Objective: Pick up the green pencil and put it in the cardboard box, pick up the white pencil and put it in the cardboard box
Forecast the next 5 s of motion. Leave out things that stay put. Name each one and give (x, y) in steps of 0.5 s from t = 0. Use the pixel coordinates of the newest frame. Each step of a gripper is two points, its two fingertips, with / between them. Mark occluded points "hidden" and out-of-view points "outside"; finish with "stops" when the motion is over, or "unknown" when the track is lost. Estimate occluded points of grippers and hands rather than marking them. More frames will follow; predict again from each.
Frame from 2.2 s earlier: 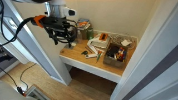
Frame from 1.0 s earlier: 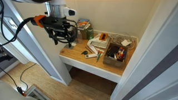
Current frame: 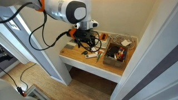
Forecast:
gripper: (91, 50)/(80, 48) (94, 52)/(85, 49) (94, 52)/(85, 49) (93, 55)/(85, 52) (97, 59)/(90, 56) (97, 60)/(93, 59) (98, 60)/(95, 59) (98, 61)/(96, 60) stops

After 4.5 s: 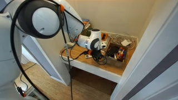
green pencil: (98, 58) (98, 58) (99, 57) (99, 56) (99, 54) (102, 53) (104, 52) (111, 52) (117, 52) (119, 53) (120, 53)
gripper: (98, 61)/(97, 60) (98, 61)/(97, 60) (98, 61)/(97, 60) (99, 59)/(98, 59) (99, 56)/(98, 56) (101, 53)/(99, 53) (103, 52)/(102, 52) (112, 51)/(111, 51) (117, 53)/(115, 52) (118, 54)/(117, 54) (120, 56)/(119, 56)

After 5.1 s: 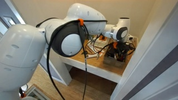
gripper: (120, 57)/(119, 56) (122, 57)/(119, 56) (123, 53)/(115, 51) (118, 50)/(109, 49) (108, 49)/(99, 48) (105, 49)/(96, 47) (105, 49)/(96, 47) (100, 47)/(92, 46) (99, 50)/(94, 50) (99, 53)/(96, 52) (99, 53)/(97, 53)

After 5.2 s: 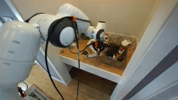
white pencil: (98, 55) (98, 55) (98, 55) (98, 56) (98, 54) (99, 52) (104, 49) (110, 50) (115, 51) stops
gripper: (99, 54)/(97, 53) (99, 54)/(97, 54) (99, 54)/(97, 54) (99, 55)/(98, 55) (99, 54)/(98, 54) (99, 50)/(99, 50) (104, 47)/(103, 47) (112, 48)/(112, 48) (116, 49)/(115, 49) (116, 49)/(115, 49) (118, 50)/(117, 50)

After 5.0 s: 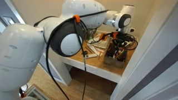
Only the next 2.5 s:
gripper: (118, 50)/(117, 50) (120, 52)/(119, 52) (120, 53)/(119, 52) (121, 54)/(120, 54) (122, 54)/(119, 53) (124, 50)/(117, 47)

